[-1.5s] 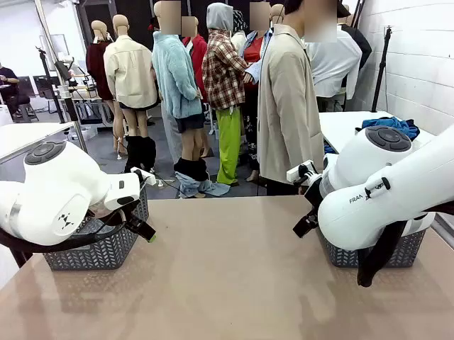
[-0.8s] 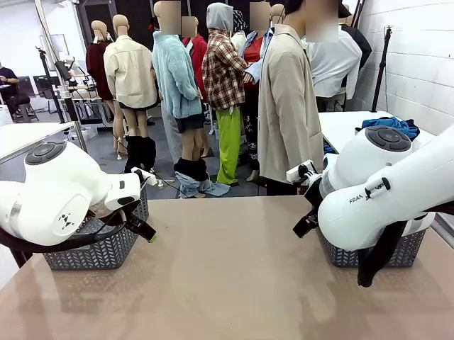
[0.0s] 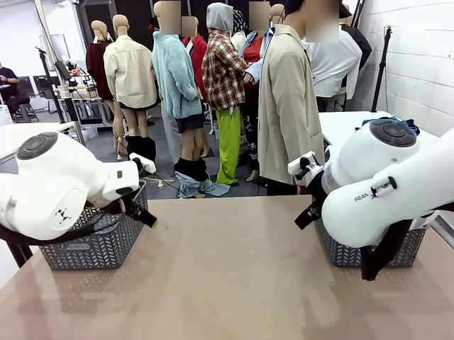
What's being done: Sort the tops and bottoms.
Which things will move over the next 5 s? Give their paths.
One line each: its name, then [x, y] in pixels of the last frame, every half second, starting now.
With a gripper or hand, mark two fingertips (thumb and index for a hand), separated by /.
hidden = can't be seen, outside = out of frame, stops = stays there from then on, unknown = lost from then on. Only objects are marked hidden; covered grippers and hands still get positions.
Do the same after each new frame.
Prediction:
white plastic basket: [385, 144] [385, 144] [385, 144] [362, 145] [304, 146] [258, 162] [242, 179] [232, 180] [231, 200] [230, 194] [228, 167]
black garment: [396, 135] [396, 135] [396, 135] [372, 135] [312, 135] [267, 149] [250, 175] [241, 181] [243, 209] [245, 221] [245, 216]
green garment: hidden hidden hidden hidden hidden hidden [254, 178] [243, 183] [227, 206] [222, 218] [223, 221]
bright blue garment: [388, 129] [387, 129] [386, 128] [359, 129] [295, 131] [249, 142] [237, 171] [234, 206] [230, 238] [227, 251] [226, 253]
navy garment: hidden hidden hidden hidden hidden hidden [212, 181] [204, 180] [201, 206] [201, 220] [200, 221]
left gripper: [155, 225]/[132, 215] outside outside outside [3, 203]/[0, 198] stops
right gripper: [299, 227]/[321, 219] [358, 200]/[372, 195] [417, 173]/[423, 170] [452, 158]/[453, 157] [451, 162]/[453, 159] stops
hand on the left: [307, 188]/[302, 197] [340, 171]/[338, 179] [373, 154]/[374, 160] [359, 144]/[360, 150] [274, 145]/[271, 153] [223, 150]/[219, 163] [208, 151]/[199, 174] [201, 159]/[183, 180] [188, 202]/[177, 208] [183, 194]/[178, 201] [183, 147]/[183, 167]
hand on the right: outside outside outside [349, 121]/[357, 126] [322, 125]/[328, 133] [291, 144]/[297, 155] [282, 167]/[287, 177] [270, 160]/[281, 185] [275, 195]/[284, 207] [274, 189]/[281, 197] [265, 147]/[273, 162]

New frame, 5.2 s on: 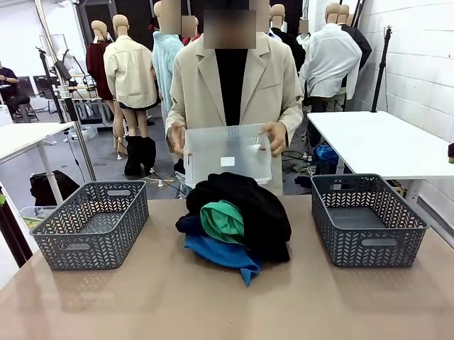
white plastic basket: [228, 156] [219, 160] [210, 163] [228, 161] [287, 151] [347, 140] [370, 144] stops
left gripper: [3, 203]/[0, 198] [3, 203]/[0, 198] [3, 203]/[0, 198] [3, 203]/[0, 198] [3, 203]/[0, 198] [3, 203]/[0, 198] [3, 203]/[0, 198] [3, 203]/[0, 198] [15, 192]/[9, 187] [46, 163]/[33, 159] [103, 147]/[86, 143]
hand on the left: [184, 127]/[184, 154] [180, 140]/[177, 156] [176, 153]/[169, 158] [206, 157]/[199, 157] [289, 149]/[286, 153] [372, 141]/[373, 149] [378, 151]/[378, 160] [292, 175]/[291, 184] [197, 197]/[195, 206] [189, 197]/[186, 206] [188, 197]/[184, 206]
hand on the right: [262, 130]/[270, 148] [253, 140]/[261, 153] [244, 150]/[253, 157] [258, 151]/[267, 155] [305, 141]/[314, 141] [353, 130]/[361, 128] [359, 132]/[368, 129] [331, 155]/[340, 150] [295, 193]/[301, 195] [277, 194]/[281, 201] [273, 194]/[276, 202]

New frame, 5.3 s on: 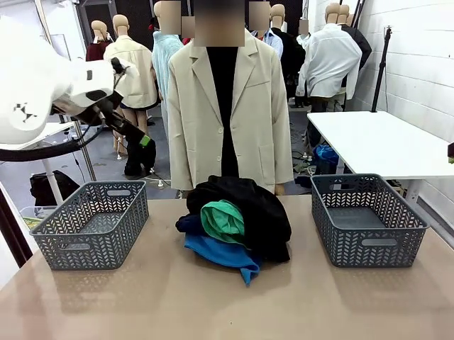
black garment: [245, 215] [245, 215] [245, 215] [245, 215] [245, 215] [245, 215] [245, 215] [246, 215] [247, 215] [248, 211] [245, 192]
left gripper: [148, 143]/[130, 139] [135, 140]/[119, 135] [188, 154]/[167, 148] [214, 178]/[189, 172] [215, 184]/[189, 179] [218, 191]/[189, 192] [218, 195]/[188, 195] [215, 195]/[195, 195] [212, 194]/[202, 195] [210, 177]/[205, 178] [206, 127]/[202, 127]

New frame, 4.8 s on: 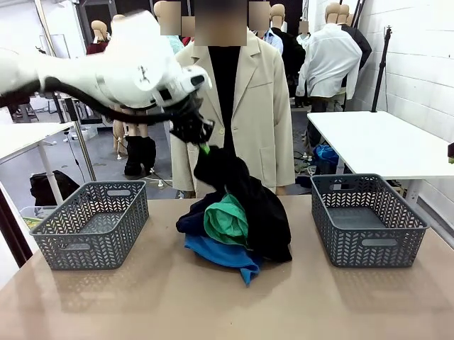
black garment: [248, 203] [241, 176] [222, 113] [152, 111] [160, 110] [167, 109] [179, 106] [194, 103] [198, 101] [268, 108] [354, 116]
green garment: [228, 221] [230, 228] [237, 237] [243, 234] stops
left gripper: [208, 152]/[204, 153] [203, 88]/[199, 88] outside outside outside outside outside outside outside outside outside
hand on the left: [192, 197]/[189, 205] [192, 197]/[189, 205] [192, 197]/[189, 205] outside outside outside outside [180, 198]/[176, 205] [188, 197]/[183, 205] [191, 197]/[187, 205] [194, 197]/[190, 205]
hand on the right: [277, 194]/[279, 202] [277, 194]/[279, 202] [277, 194]/[279, 202] [277, 194]/[279, 202] [301, 172]/[308, 178] [325, 149]/[337, 155] [339, 136]/[353, 141] [339, 134]/[351, 139] [343, 129]/[356, 132] outside outside

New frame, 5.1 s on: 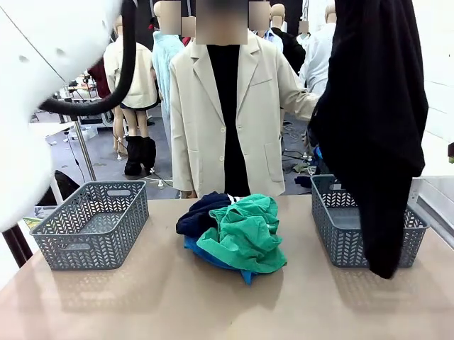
black garment: [372, 118] [352, 117] [345, 119] [355, 119] [355, 136] [373, 168] [363, 181] [362, 189] [351, 205] [357, 215] [357, 215]
left gripper: outside outside outside outside [383, 4]/[379, 6] [387, 76]/[383, 79] [372, 110]/[368, 113] [372, 130]/[367, 132] [369, 132]/[350, 138] [373, 113]/[345, 125] [343, 112]/[316, 118]

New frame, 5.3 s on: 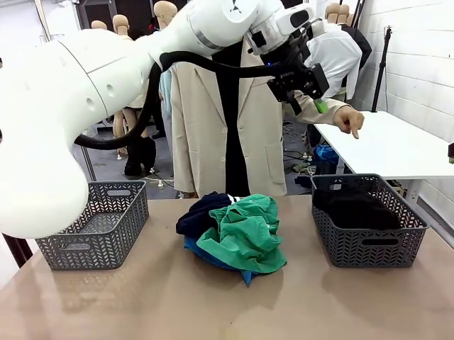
left gripper: [325, 112]/[299, 114] [267, 100]/[240, 102] [210, 88]/[181, 90] [161, 94]/[128, 95] [128, 116]/[92, 116] [78, 131]/[46, 130] [22, 150]/[0, 147] [17, 150]/[0, 148] stops
right gripper: [450, 162]/[453, 159] [450, 162]/[453, 159] [450, 162]/[453, 159] [450, 162]/[453, 159] [450, 162]/[453, 159] [450, 162]/[453, 159] [450, 162]/[453, 159] [424, 134]/[432, 131] [339, 106]/[357, 102] [296, 158]/[315, 149] [280, 193]/[299, 181]
hand on the right: [347, 132]/[358, 138] [321, 156]/[329, 163] [296, 180]/[300, 187] [280, 194]/[282, 202] stops

